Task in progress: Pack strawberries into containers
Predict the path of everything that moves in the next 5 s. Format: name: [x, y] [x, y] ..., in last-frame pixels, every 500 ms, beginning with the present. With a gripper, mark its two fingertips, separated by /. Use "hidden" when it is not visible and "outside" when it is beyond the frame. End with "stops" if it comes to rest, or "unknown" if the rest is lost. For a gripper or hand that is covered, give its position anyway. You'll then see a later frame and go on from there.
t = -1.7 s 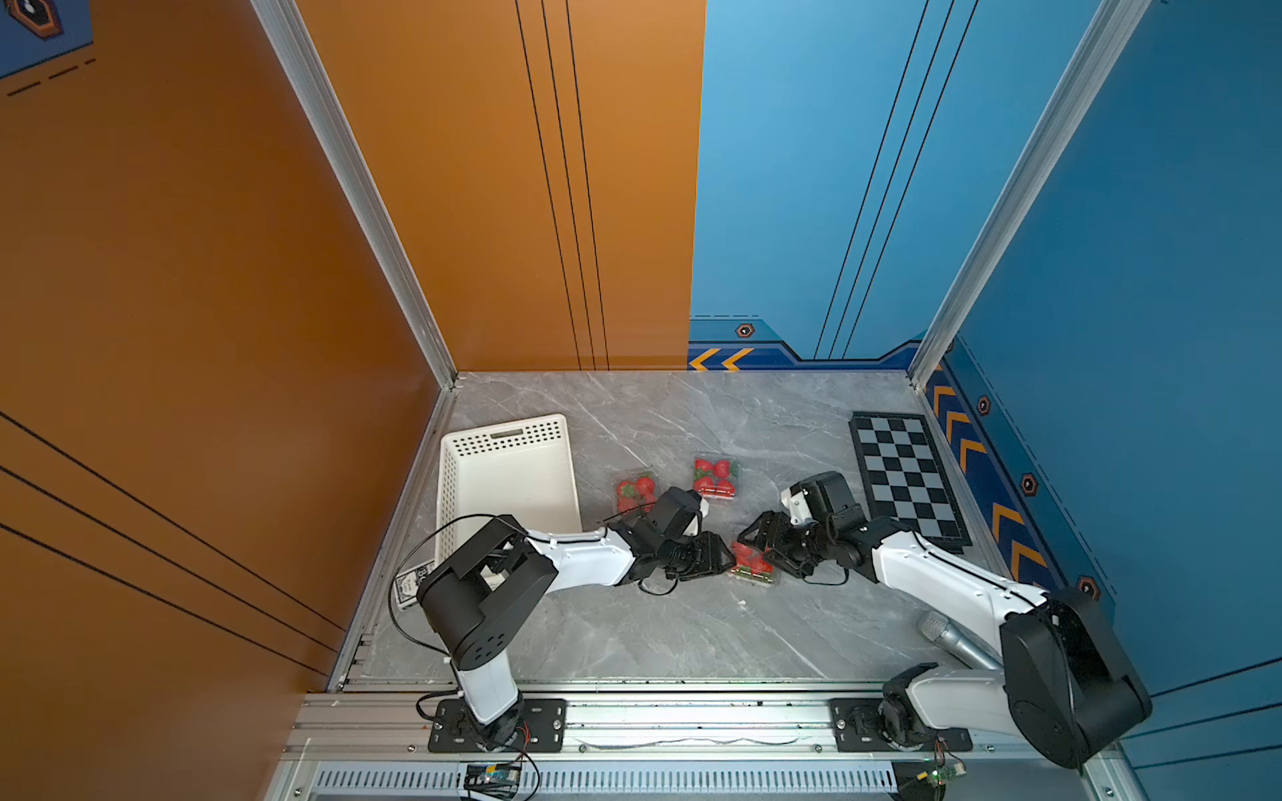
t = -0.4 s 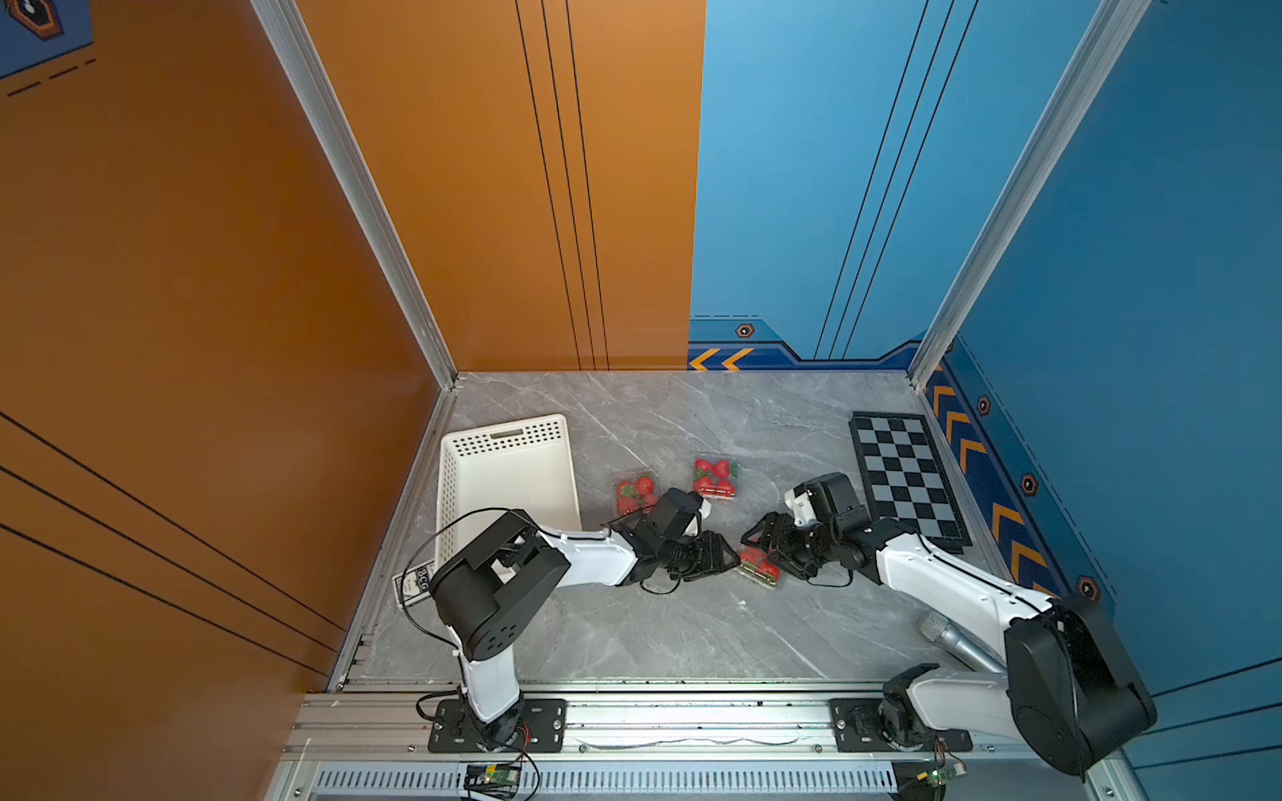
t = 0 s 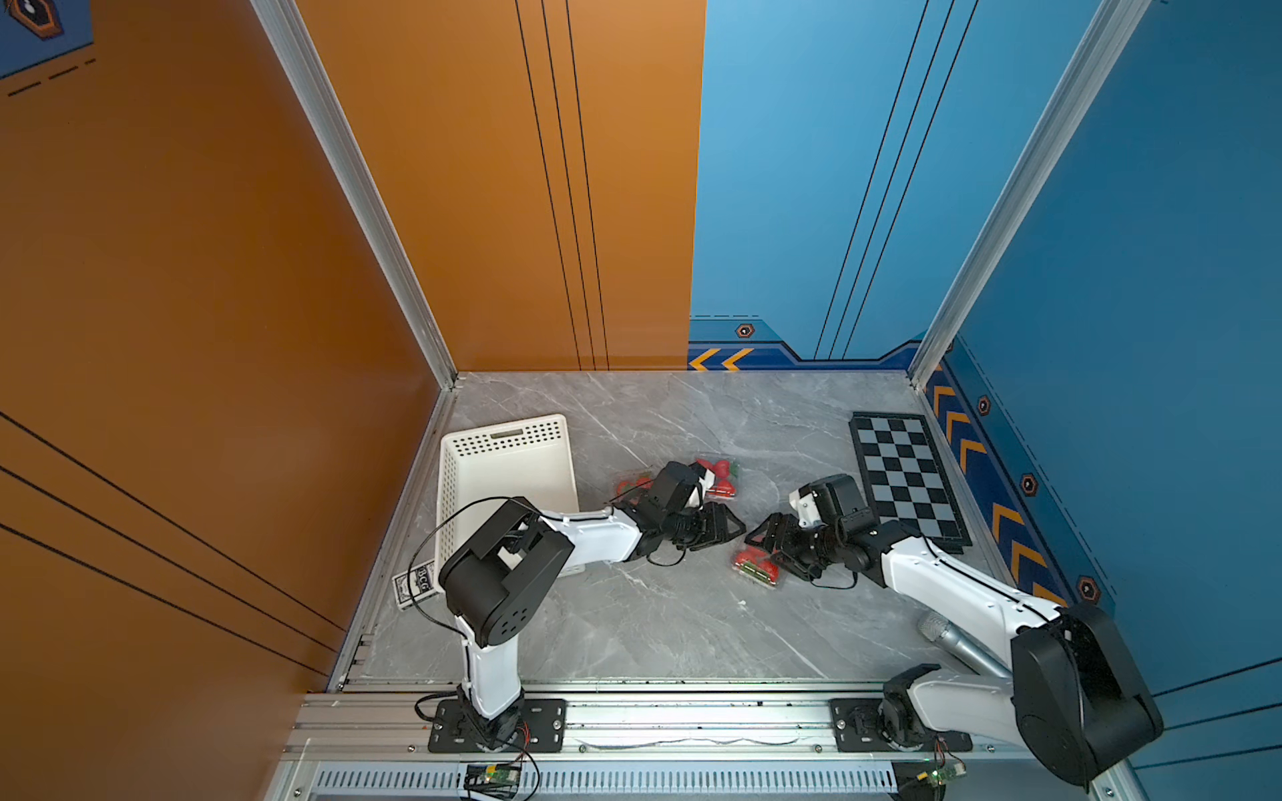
robot's left gripper: [727, 535]/[746, 530] [738, 536]/[756, 531] [748, 536]/[759, 532] [755, 535]/[758, 534] [750, 536]/[763, 532] [740, 547]/[754, 543] [734, 563]/[748, 559] [734, 566]/[746, 562] [733, 572]/[745, 568] [728, 578]/[741, 573] [737, 583]/[745, 580]
robot's right gripper: [746, 540]/[770, 559] [749, 539]/[773, 558] [749, 539]/[773, 558] [753, 540]/[777, 559] [762, 539]/[786, 559] [771, 552]/[796, 572] [773, 566]/[800, 584] [772, 567]/[796, 582] [765, 568]/[789, 581] stops

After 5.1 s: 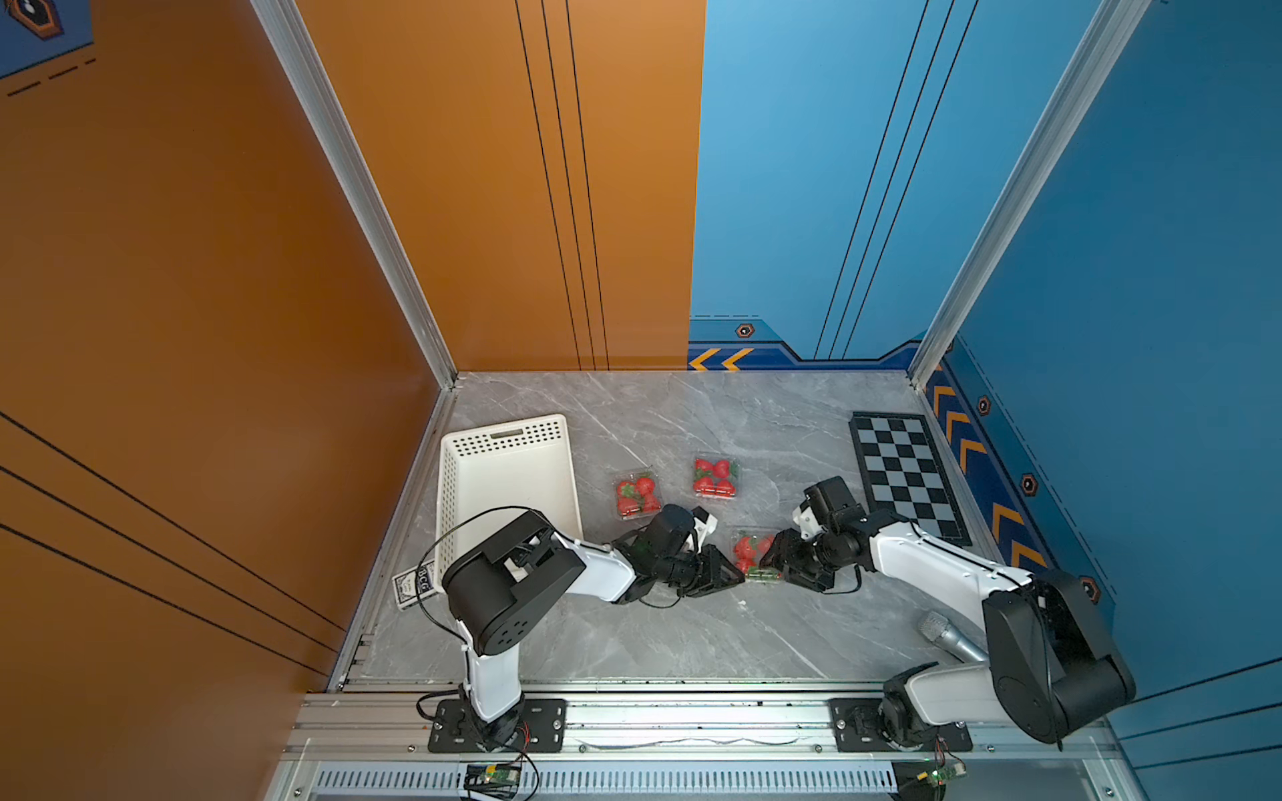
robot's left gripper: [737, 583]/[745, 580] [742, 581]/[745, 580] [736, 581]/[749, 575] [727, 554]/[741, 546] [729, 554]/[742, 546] [734, 543]/[747, 535] [740, 535]/[746, 531] [747, 532]/[750, 530] [747, 531]/[755, 525] [727, 529]/[738, 520] [663, 486]/[683, 484]
robot's right gripper: [761, 565]/[784, 578] [761, 565]/[787, 579] [759, 564]/[786, 578] [759, 561]/[788, 578] [760, 556]/[792, 575] [760, 558]/[789, 575] [759, 558]/[786, 574] [758, 560]/[785, 576] [757, 555]/[787, 574] [762, 545]/[795, 567] [797, 510]/[841, 528]

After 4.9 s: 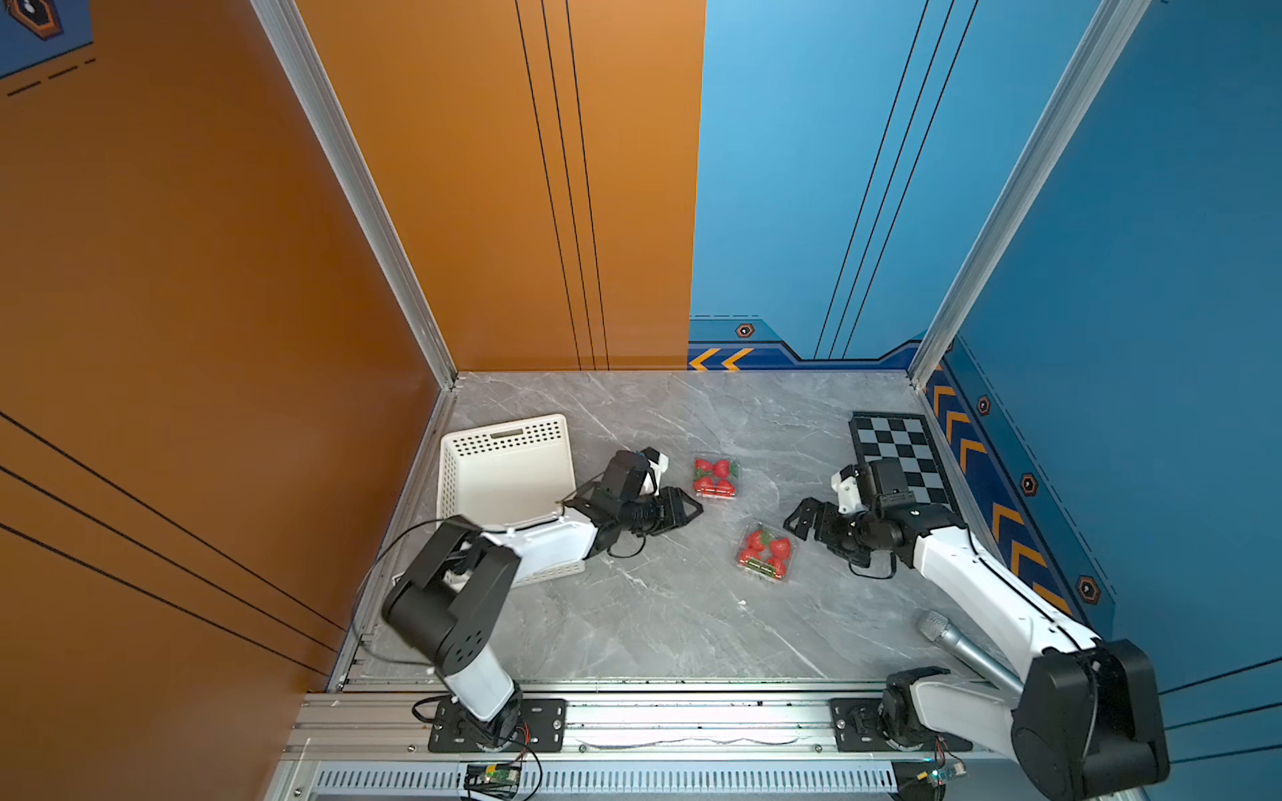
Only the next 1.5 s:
robot's left gripper: [686, 515]/[702, 509] [543, 482]/[576, 482] [493, 504]/[540, 502] [508, 488]/[556, 489]
robot's right gripper: [786, 525]/[827, 545] [837, 478]/[891, 490] [857, 497]/[911, 511] [849, 498]/[899, 509]

